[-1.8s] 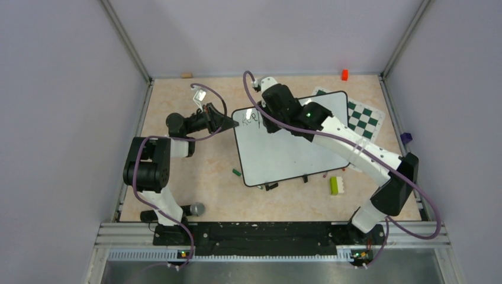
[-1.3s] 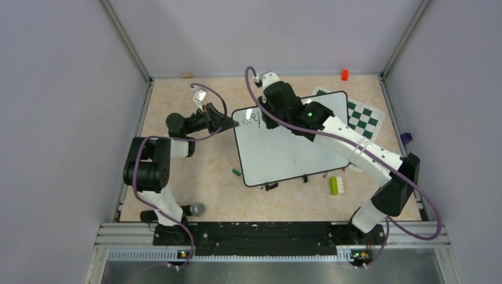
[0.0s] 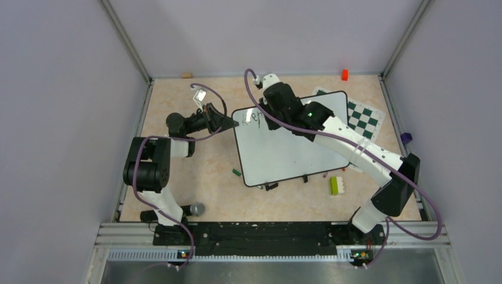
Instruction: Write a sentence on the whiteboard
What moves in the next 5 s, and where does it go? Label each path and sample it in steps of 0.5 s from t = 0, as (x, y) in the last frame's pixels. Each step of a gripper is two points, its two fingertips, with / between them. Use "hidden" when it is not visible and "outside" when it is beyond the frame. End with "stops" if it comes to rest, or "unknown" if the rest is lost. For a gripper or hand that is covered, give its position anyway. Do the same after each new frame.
robot's right gripper: (268, 118)/(269, 117) (265, 119)/(266, 119) (270, 116)/(272, 115) (280, 110)/(282, 109) (285, 112)/(286, 111) (283, 117)/(284, 116) (281, 117)/(283, 117) (281, 117)/(282, 117) (280, 118)/(281, 117) (279, 119)/(281, 118) (280, 124)/(282, 124)

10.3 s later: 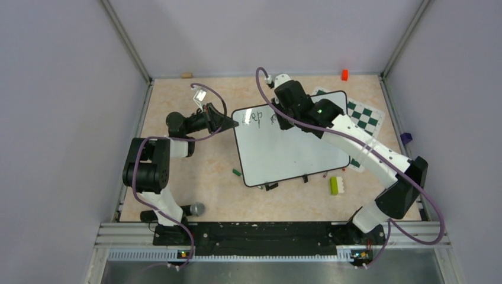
robot's right gripper: (281, 119)/(282, 118) (282, 116)/(284, 115) (283, 118)/(285, 117) (284, 121)/(286, 120) (293, 115)/(295, 114) (297, 118)/(299, 117) (299, 116)/(301, 115) (294, 118)/(295, 118) (290, 118)/(292, 118) (287, 120)/(289, 119) (292, 120)/(294, 120)

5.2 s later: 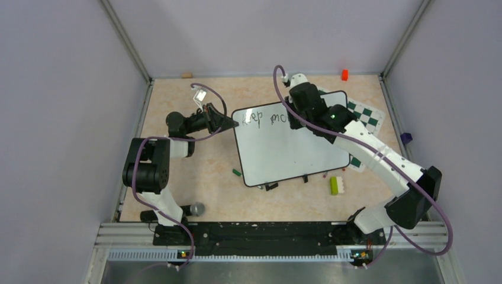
robot's right gripper: (291, 117)/(293, 117) (288, 117)/(290, 116) (294, 113)/(296, 112) (292, 115)/(294, 114) (293, 119)/(295, 118) (296, 123)/(297, 122) (296, 117)/(297, 116) (297, 115)/(299, 114) (306, 117)/(308, 117) (311, 122)/(313, 121) (298, 124)/(300, 124)

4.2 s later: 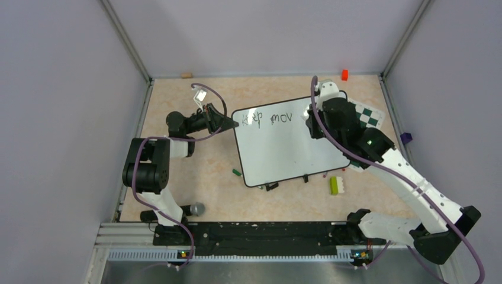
robot's right gripper: (309, 121)/(311, 120) (308, 124)/(310, 124) (297, 121)/(298, 120) (300, 110)/(302, 110) (298, 112)/(300, 112) (298, 112)/(300, 112) (299, 112)/(301, 112) (301, 115)/(302, 114) (299, 116)/(301, 116) (299, 123)/(301, 123) (300, 122)/(302, 122)

